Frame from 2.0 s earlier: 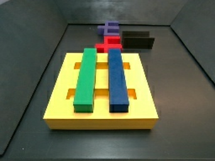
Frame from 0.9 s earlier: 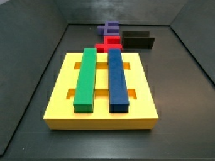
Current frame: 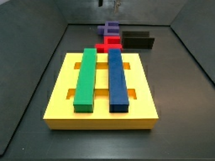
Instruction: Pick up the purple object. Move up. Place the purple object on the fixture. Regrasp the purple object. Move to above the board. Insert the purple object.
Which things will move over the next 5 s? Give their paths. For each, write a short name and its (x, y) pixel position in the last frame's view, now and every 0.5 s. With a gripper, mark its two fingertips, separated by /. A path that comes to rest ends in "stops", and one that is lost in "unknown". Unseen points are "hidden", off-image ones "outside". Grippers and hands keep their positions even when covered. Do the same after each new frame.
purple three-pronged block: (110, 29) (110, 29) (110, 29) (110, 29) (110, 29) (110, 29) (110, 29) (110, 28) (110, 28) (111, 27) (111, 21)
robot gripper: (116, 12)/(100, 6) (112, 14)/(103, 8) (106, 19)/(101, 11) (102, 25)/(101, 17) (99, 31)/(99, 22) (100, 34)/(100, 26) (100, 34)/(101, 29) (101, 32)/(101, 29) (101, 31)/(101, 28) (101, 30)/(101, 27) (102, 24)/(102, 20)

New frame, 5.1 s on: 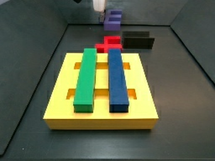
purple three-pronged block: (112, 20) (120, 15) (128, 11) (134, 7) (137, 5) (138, 4) (136, 6) (134, 10) (137, 19) (140, 26) (141, 29)
robot gripper: (102, 22)/(102, 18) (110, 17)/(109, 13) (117, 12)/(114, 9) (123, 9)/(118, 5) (127, 6)/(120, 2) (131, 5)/(123, 1) (135, 7)/(125, 4) (139, 11)/(128, 9) (144, 18)/(133, 17) (149, 23)/(139, 23) (150, 25)/(140, 25)

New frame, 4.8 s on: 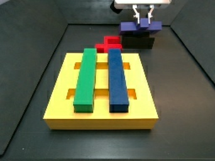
purple three-pronged block: (140, 28) (142, 31) (145, 30) (146, 30) (146, 32) (146, 34) (143, 35) stops
robot gripper: (149, 24)/(139, 24) (152, 27)/(142, 27) (155, 26)/(145, 26) (156, 26)/(146, 26) (155, 28)/(145, 28) (155, 30)/(145, 30) (152, 31)/(142, 31) (158, 30)/(138, 30) (161, 26)/(139, 25) (163, 21)/(140, 20) (163, 17)/(141, 17)

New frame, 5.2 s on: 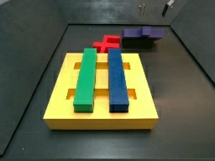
robot gripper: (163, 16)/(141, 16) (163, 13)/(141, 14) (163, 11)/(139, 14) (162, 16)/(139, 19) (162, 24)/(139, 27) (160, 29)/(137, 32) (158, 30)/(135, 33) (157, 32)/(134, 35) (153, 32)/(138, 34) (150, 32)/(140, 34) (151, 31)/(141, 33)

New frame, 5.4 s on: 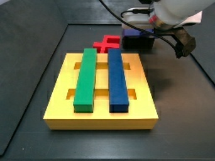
purple three-pronged block: (143, 33) (146, 16) hidden hidden hidden (137, 1) (127, 2) (102, 2) (100, 17) (101, 48) (101, 55)
robot gripper: (151, 31)/(141, 32) (156, 13)/(145, 14) outside outside outside outside outside outside outside (114, 36)/(90, 36) (113, 45)/(90, 45)

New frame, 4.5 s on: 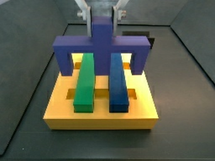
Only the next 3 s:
purple three-pronged block: (101, 48) (101, 55) (101, 63) (100, 69) (100, 74) (99, 78) (101, 82)
robot gripper: (114, 36)/(90, 36) (113, 45)/(90, 45) (112, 54)/(90, 54) (111, 61)/(90, 62) (111, 66)/(89, 67) (110, 71)/(89, 72) (112, 74)/(92, 75)

